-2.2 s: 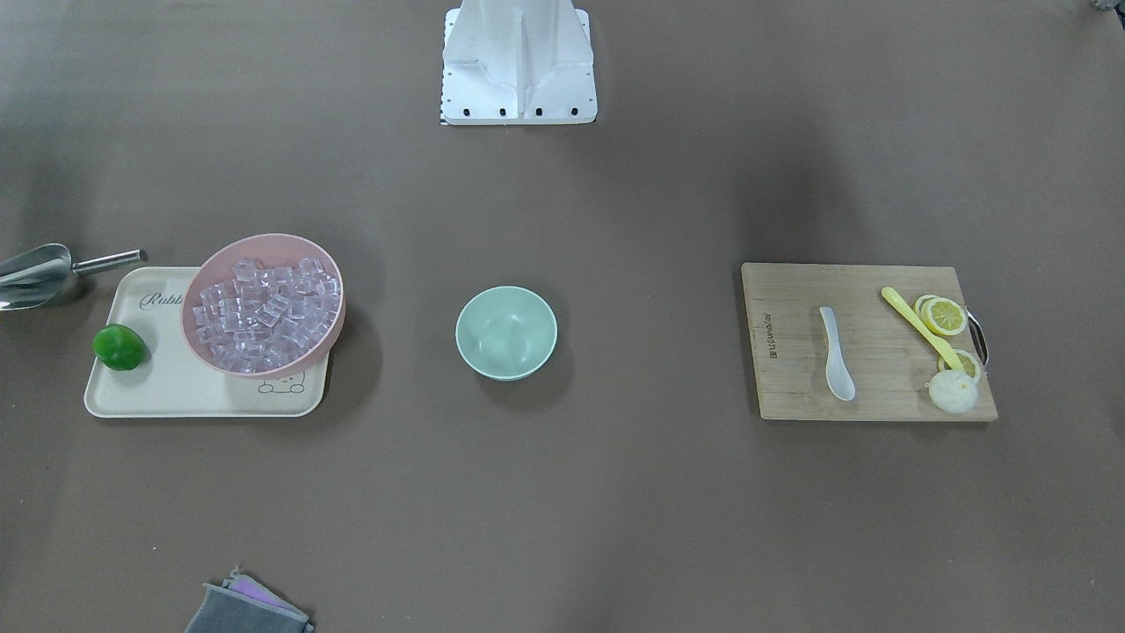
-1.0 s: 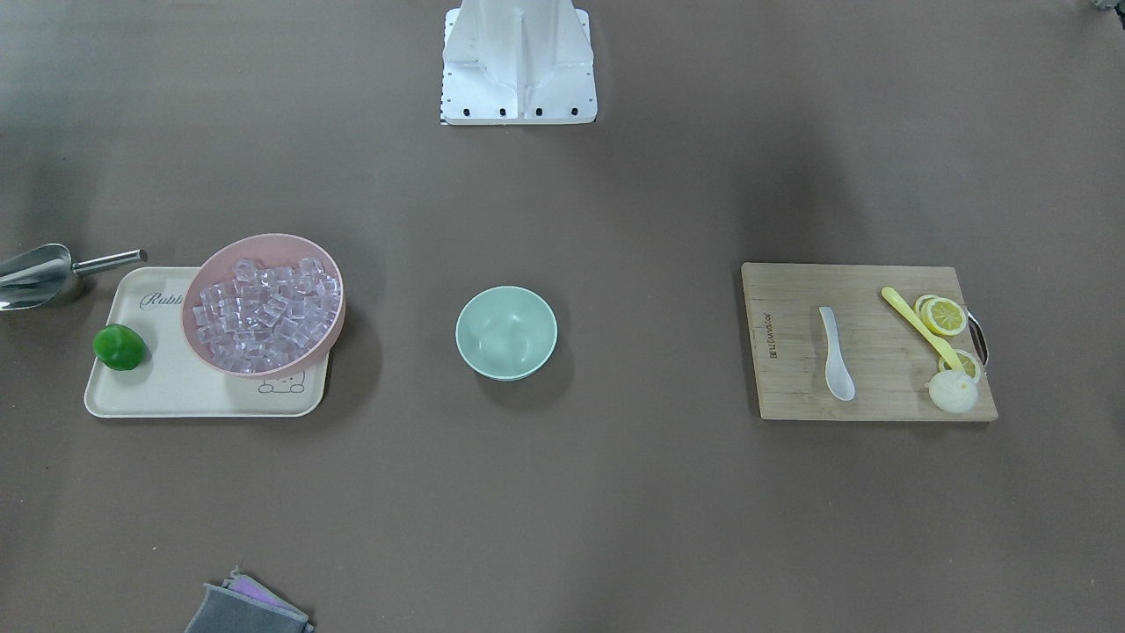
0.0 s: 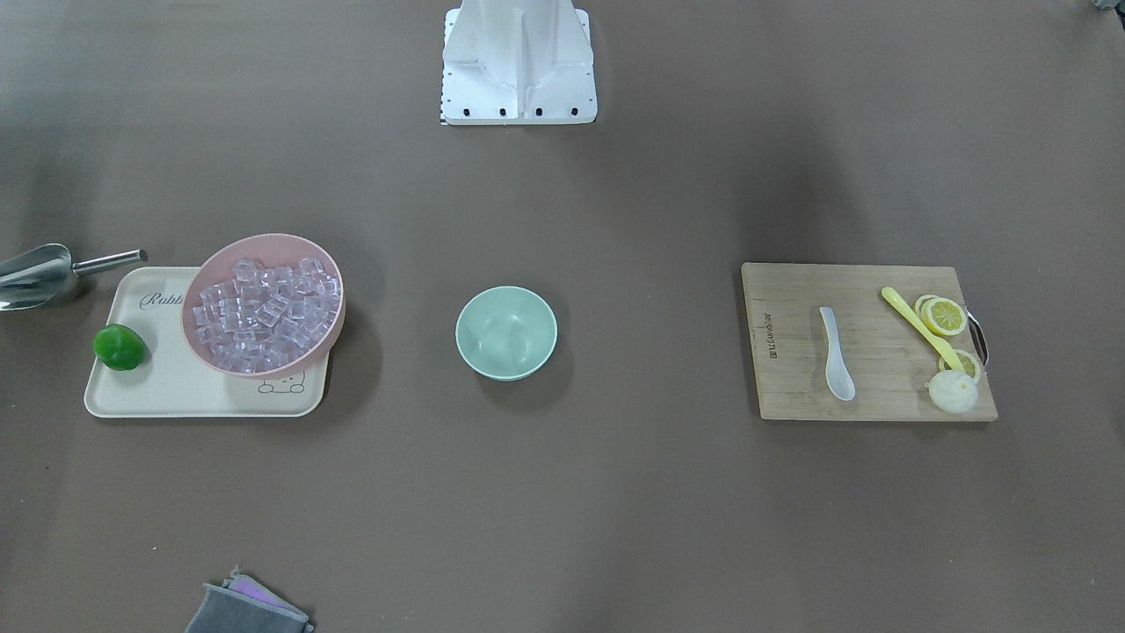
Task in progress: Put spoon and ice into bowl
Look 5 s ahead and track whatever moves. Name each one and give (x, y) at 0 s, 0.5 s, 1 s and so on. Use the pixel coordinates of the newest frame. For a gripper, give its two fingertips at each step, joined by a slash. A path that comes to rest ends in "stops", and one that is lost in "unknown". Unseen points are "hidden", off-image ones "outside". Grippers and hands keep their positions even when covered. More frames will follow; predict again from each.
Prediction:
robot's left gripper: outside outside outside outside outside outside outside/(1054, 288) (999, 326)/(928, 313) (912, 335)/(846, 329) (868, 346)/(817, 341) (858, 347)/(812, 342)

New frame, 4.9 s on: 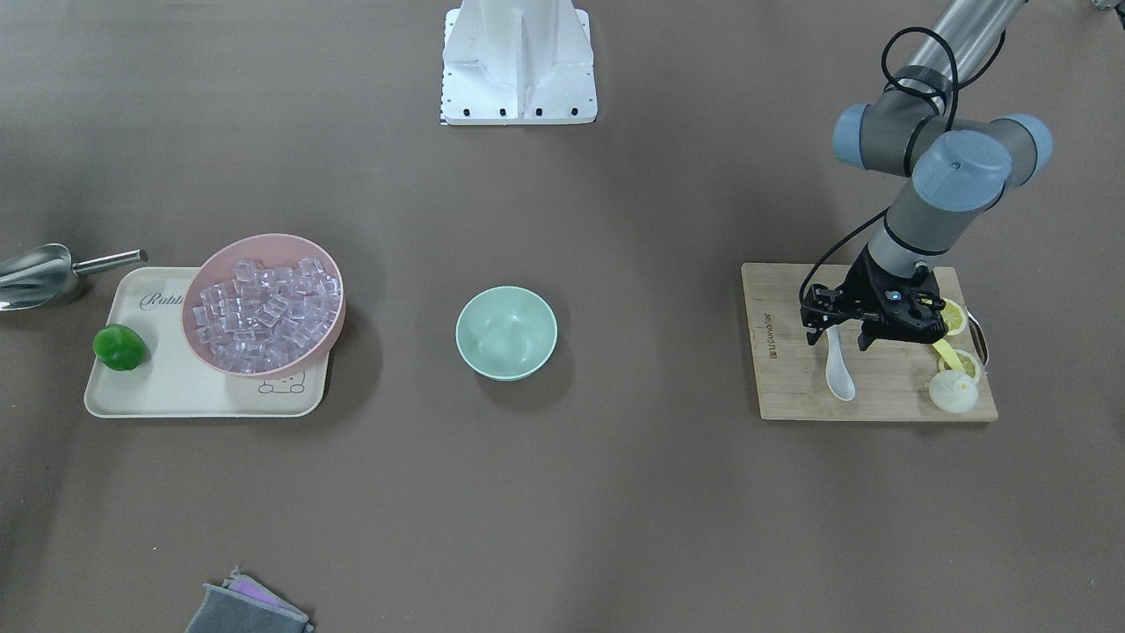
white ceramic spoon: (837, 359) (834, 358) (830, 357) (819, 348) (759, 339) (706, 329) (664, 319) (622, 309) (594, 303) stops
robot's left gripper: (860, 347)/(812, 342) (846, 348)/(819, 345) (836, 346)/(825, 345) (822, 332)/(811, 330) (750, 311)/(738, 310) (690, 313)/(678, 313) (611, 291)/(599, 291) (598, 286)/(587, 285) stops
robot's right gripper: outside outside outside outside (82, 243)/(13, 252) (241, 262)/(170, 265) (292, 280)/(221, 282) (305, 302)/(247, 305) (315, 317)/(260, 323) (311, 316)/(260, 321) (308, 315)/(271, 318)

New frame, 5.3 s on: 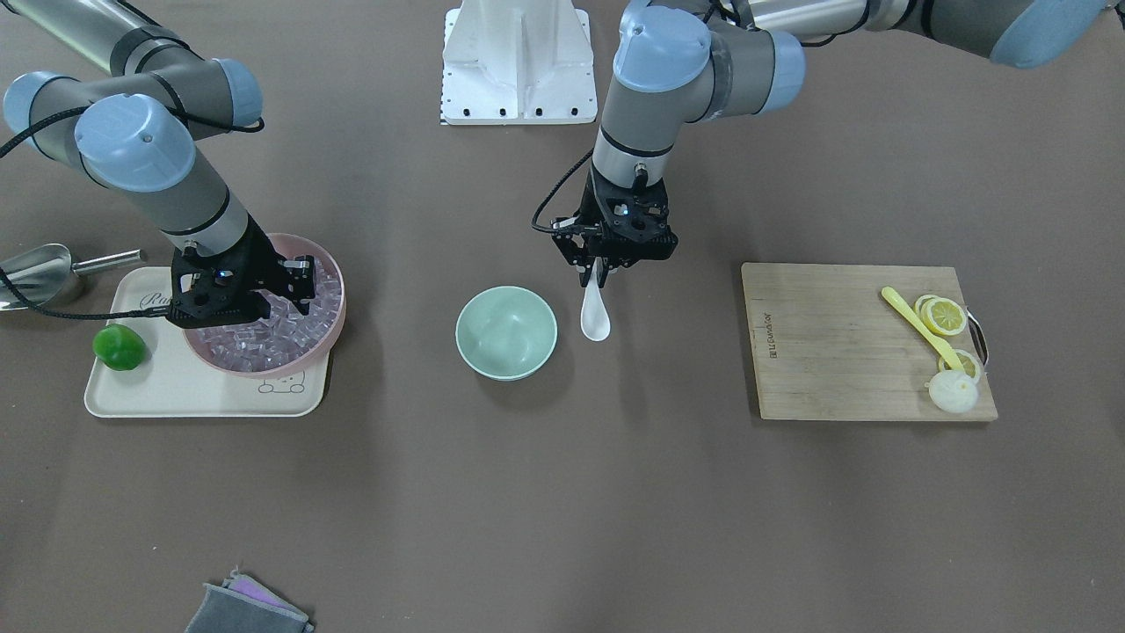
white ceramic spoon: (594, 304) (596, 305) (597, 306) (597, 306) (596, 306) (594, 304) (594, 304) (594, 304) (566, 292) (526, 289) (509, 303)
robot's left gripper: (597, 287)/(586, 287) (599, 288)/(588, 288) (600, 288)/(589, 288) (599, 288)/(588, 288) (597, 287)/(586, 287) (597, 287)/(586, 287) (597, 287)/(586, 287) (597, 287)/(585, 287) (567, 272)/(556, 271) (523, 270)/(512, 270) (517, 278)/(504, 277)
robot's right gripper: (309, 313)/(274, 315) (314, 298)/(278, 300) (321, 295)/(285, 297) (315, 298)/(279, 300) (313, 301)/(277, 303) (313, 304)/(278, 305) (306, 303)/(289, 304) (302, 301)/(286, 302) (290, 291)/(273, 292) (293, 290)/(276, 291) (306, 288)/(289, 290)

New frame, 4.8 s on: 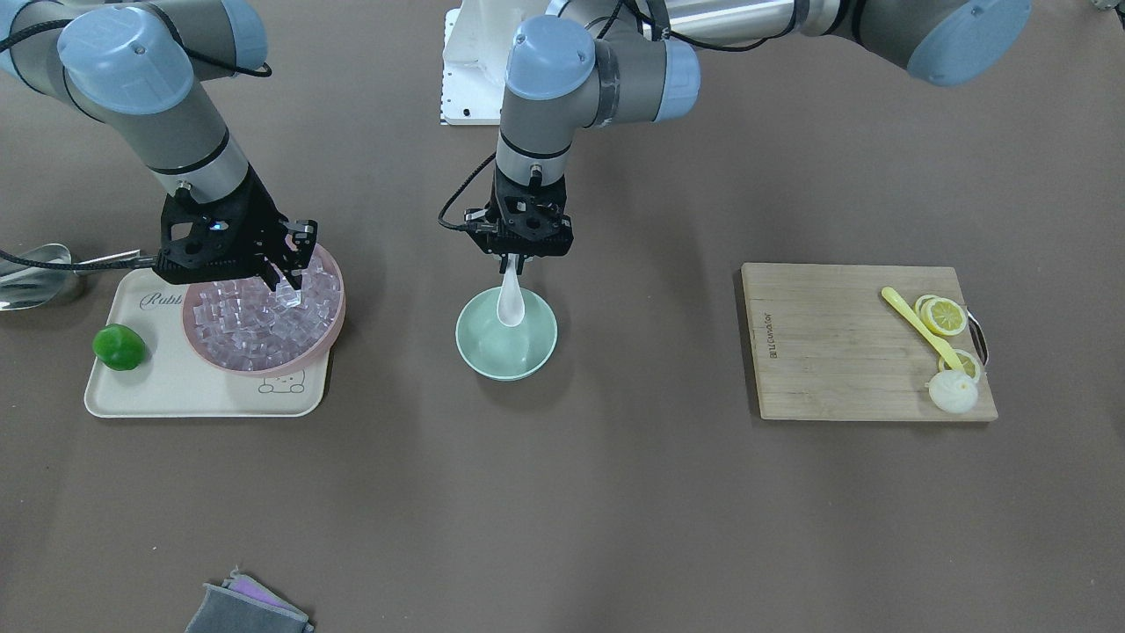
white ceramic spoon: (510, 292) (507, 316) stops
clear ice cube: (287, 294) (312, 290) (367, 299) (438, 315) (498, 331) (503, 344) (506, 353) stops
robot's left gripper: (516, 274)/(505, 274) (523, 285)/(502, 284) (597, 306)/(536, 304) (737, 307)/(666, 296) (785, 314)/(713, 303) (812, 319)/(739, 309) (951, 330)/(877, 333) outside/(1051, 299) outside/(1116, 245) outside/(1117, 236) outside/(1118, 233)
robot's right gripper: (298, 289)/(281, 290) (319, 287)/(302, 289) (359, 291)/(342, 294) (448, 325)/(431, 327) (507, 333)/(490, 333) (488, 303)/(418, 304) (269, 265)/(185, 266) (51, 236)/outside outside outside outside

